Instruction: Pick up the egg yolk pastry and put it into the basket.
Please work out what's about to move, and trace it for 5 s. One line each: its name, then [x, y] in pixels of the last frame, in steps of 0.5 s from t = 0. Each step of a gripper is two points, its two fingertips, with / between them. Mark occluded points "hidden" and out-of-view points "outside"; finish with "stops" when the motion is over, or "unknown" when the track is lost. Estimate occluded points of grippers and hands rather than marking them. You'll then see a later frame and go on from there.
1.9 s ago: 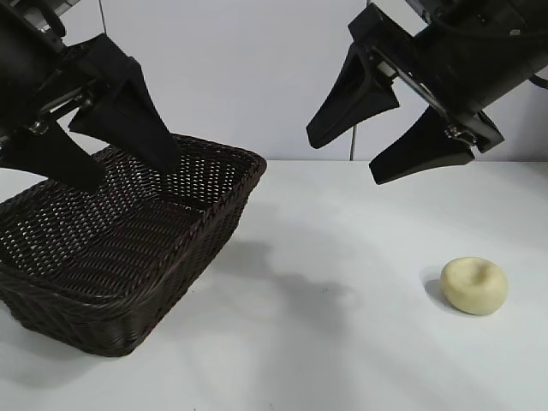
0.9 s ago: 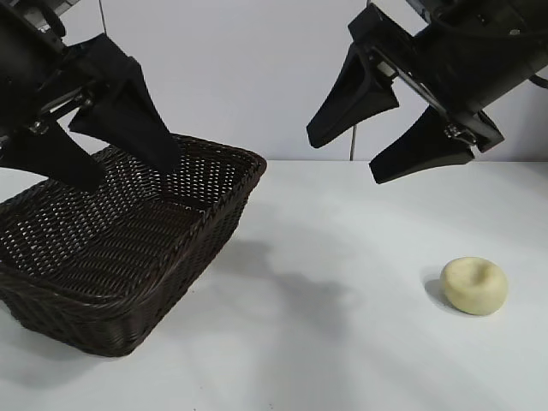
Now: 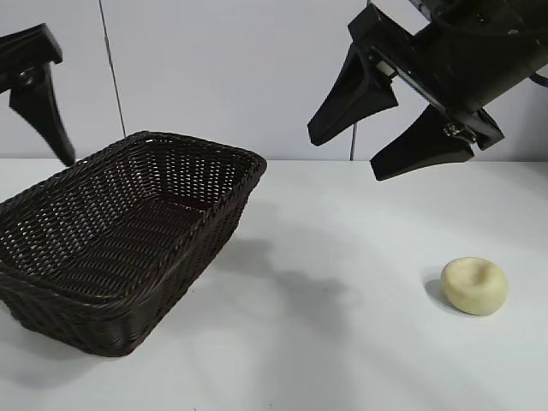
dark brown wicker basket: [122, 241] [122, 241] [122, 241] [122, 241] [125, 240] [138, 242] [154, 228] [166, 211] [192, 205] [197, 222] [202, 255]
left gripper: [70, 164]/[0, 177] [55, 202]/[0, 221] [57, 222]/[0, 247] [72, 251]/[0, 282] [45, 284]/[19, 298] [39, 289]/[27, 298] [44, 261]/[34, 268] [46, 238]/[37, 244] [74, 206]/[64, 212] [77, 211]/[66, 216] [89, 238]/[78, 243]

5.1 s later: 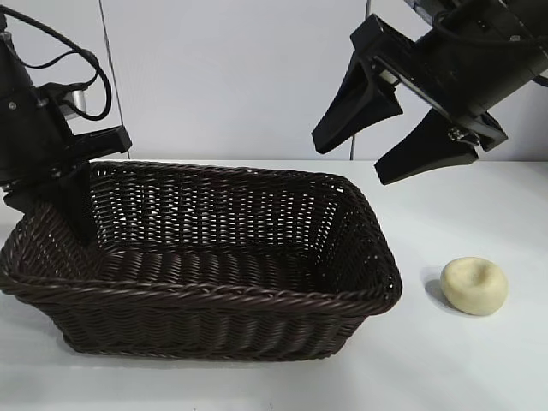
left gripper: [92, 242]/[81, 247] [95, 236]/[84, 242] [100, 230]/[66, 239] [109, 217]/[37, 233] [64, 171]/[0, 184] outside outside outside outside outside outside

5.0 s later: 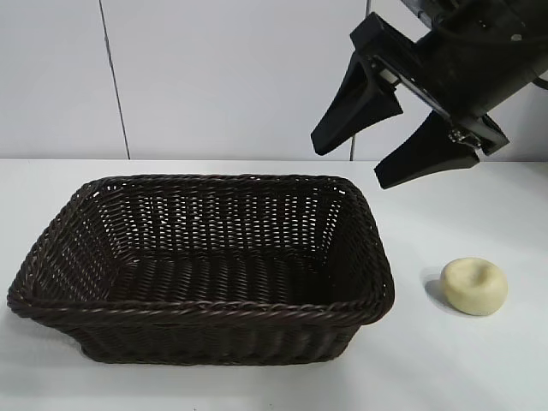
pale yellow egg yolk pastry: [474, 286] [474, 286] [474, 286] [474, 286] [479, 288] [472, 278] [426, 192] [348, 146] [246, 180] [235, 246] [230, 276]
right gripper: [316, 148]/[379, 182] [396, 153]/[461, 187] [442, 176]/[510, 205] [437, 232]/[505, 259] [437, 264]/[501, 284] [466, 267]/[484, 267] [423, 179]/[441, 177] [345, 131]/[363, 130] [241, 159]/[263, 161] [222, 217]/[250, 223] [190, 241]/[263, 259]

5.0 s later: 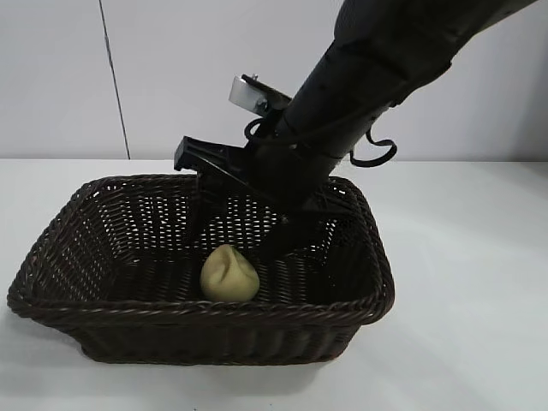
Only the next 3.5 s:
right gripper: [190, 241]/[263, 259] [174, 143]/[255, 162] [335, 152]/[404, 146] [432, 140]/[482, 136] [525, 135]/[546, 133] outside outside outside

